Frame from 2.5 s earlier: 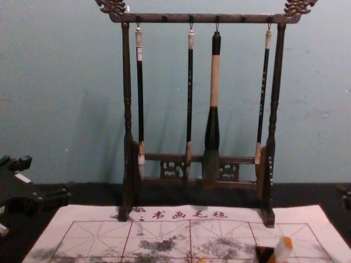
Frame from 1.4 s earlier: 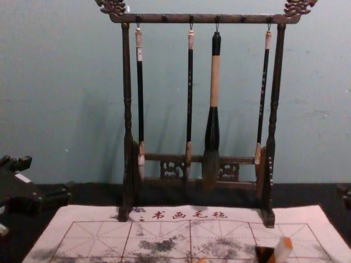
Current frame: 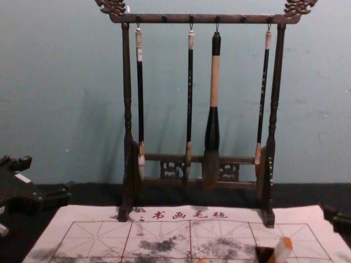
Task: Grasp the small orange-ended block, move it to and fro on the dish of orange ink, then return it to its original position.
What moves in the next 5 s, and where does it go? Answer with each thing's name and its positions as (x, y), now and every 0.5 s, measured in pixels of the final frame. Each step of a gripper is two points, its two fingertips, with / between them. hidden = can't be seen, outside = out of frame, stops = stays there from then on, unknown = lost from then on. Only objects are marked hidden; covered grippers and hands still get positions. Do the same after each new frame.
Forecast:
small orange-ended block: (280, 254) (280, 254) (280, 254) (280, 254) (280, 254) (281, 254) (283, 253) (283, 252) (278, 245) (275, 221) (268, 208)
robot's right gripper: (326, 211)/outside (289, 230)/(331, 207) (274, 251)/(320, 232) (266, 258)/(311, 240) (265, 258)/(309, 240) (272, 254)/(301, 242) (284, 251)/(293, 247) (286, 250)/(292, 248) (281, 241)/(288, 239) (281, 212)/(287, 209) (274, 196)/(280, 193)

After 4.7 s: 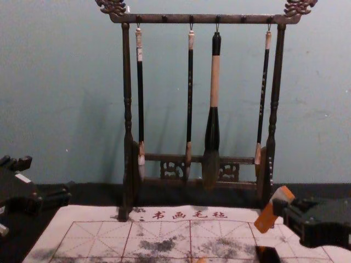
small orange-ended block: (274, 210) (264, 206) (241, 232) (218, 246) (210, 249) (201, 253) (193, 256) (200, 256) (207, 256) (211, 258) (211, 260)
robot's right gripper: (279, 202)/(285, 200) (268, 199)/(273, 196) (243, 226)/(247, 221) (221, 240)/(225, 234) (197, 242)/(201, 235) (192, 253)/(196, 246) (195, 254)/(198, 247) (199, 249)/(203, 243) (210, 256)/(213, 249) (215, 262)/(218, 255) outside/(216, 261)

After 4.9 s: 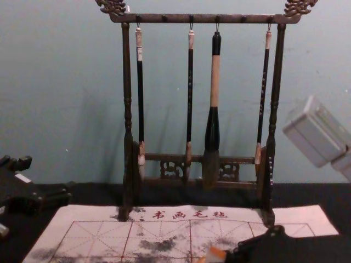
small orange-ended block: (213, 260) (203, 261) (192, 261) (182, 261) (180, 257) (191, 252) (200, 251) (209, 253) (214, 256) (217, 260) (202, 261)
robot's right gripper: outside/(217, 260) outside outside outside/(184, 262) (180, 260)/(184, 253) (193, 245)/(197, 239) (202, 247)/(206, 241) (212, 251)/(216, 245) (217, 257)/(221, 251) outside/(220, 259) outside

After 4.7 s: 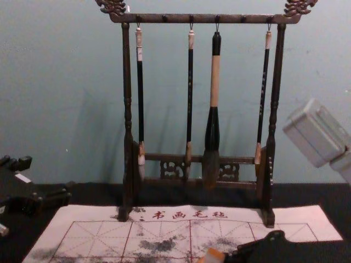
small orange-ended block: (212, 260) (195, 261) (187, 259) (189, 255) (202, 253) (210, 255) (211, 258) (207, 260) (196, 261) (189, 260) (189, 256)
robot's right gripper: outside/(216, 262) outside outside/(187, 259) (190, 251)/(195, 245) (205, 251)/(210, 246) (215, 253)/(219, 247) (216, 262)/(220, 256) outside/(212, 261) outside outside/(190, 260) (189, 255)/(194, 250)

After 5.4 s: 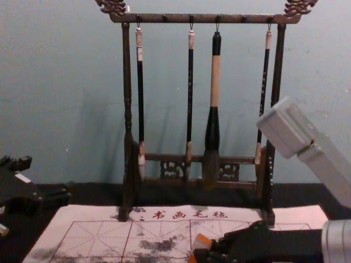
small orange-ended block: (199, 254) (206, 251) (220, 232) (259, 194) (275, 211) (280, 222) (278, 228) (275, 233) (276, 235) (279, 243) (278, 248)
robot's right gripper: (200, 253)/(205, 248) (207, 250)/(212, 244) (222, 227)/(226, 221) (265, 186)/(269, 182) (281, 206)/(285, 201) (284, 217)/(288, 212) (280, 221)/(285, 217) (279, 226)/(283, 222) (280, 228)/(285, 223) (283, 236)/(288, 232) (280, 245)/(285, 241)

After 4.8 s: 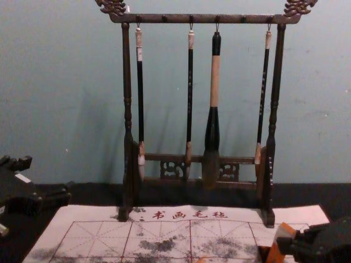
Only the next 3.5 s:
small orange-ended block: (280, 247) (276, 249) (274, 250) (275, 256) (277, 259) stops
robot's right gripper: (283, 242)/(287, 238) (278, 247)/(283, 243) (276, 248)/(284, 241) (267, 254)/(289, 235) (262, 260)/(295, 230) (261, 229)/(296, 206) (303, 181)/(348, 168) (313, 219)/outside

